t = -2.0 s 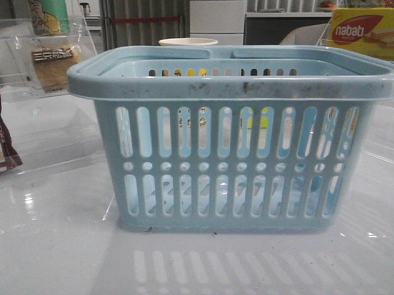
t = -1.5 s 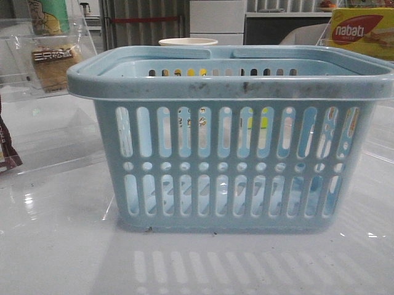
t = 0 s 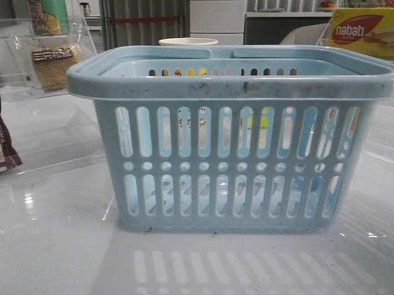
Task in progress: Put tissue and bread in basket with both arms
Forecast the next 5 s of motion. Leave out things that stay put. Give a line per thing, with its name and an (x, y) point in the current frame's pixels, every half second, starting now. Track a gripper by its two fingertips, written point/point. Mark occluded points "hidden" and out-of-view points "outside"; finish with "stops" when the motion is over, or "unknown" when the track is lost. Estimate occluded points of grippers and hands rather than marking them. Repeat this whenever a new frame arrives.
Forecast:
black tissue pack: hidden hidden hidden hidden hidden hidden hidden hidden hidden (254, 52) (269, 105)

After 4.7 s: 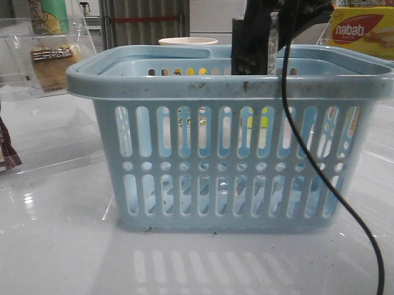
bread in clear wrapper: (54, 64) (54, 64) (54, 64) (54, 64) (54, 64) (54, 64) (64, 62) (116, 51) (167, 40) (204, 46) (186, 117)
black tissue pack: (254, 52) (279, 138) (293, 187) stops
left gripper: outside outside outside outside (3, 29)/(19, 24) (11, 46)/(35, 39) (17, 60)/(49, 52) outside outside outside outside

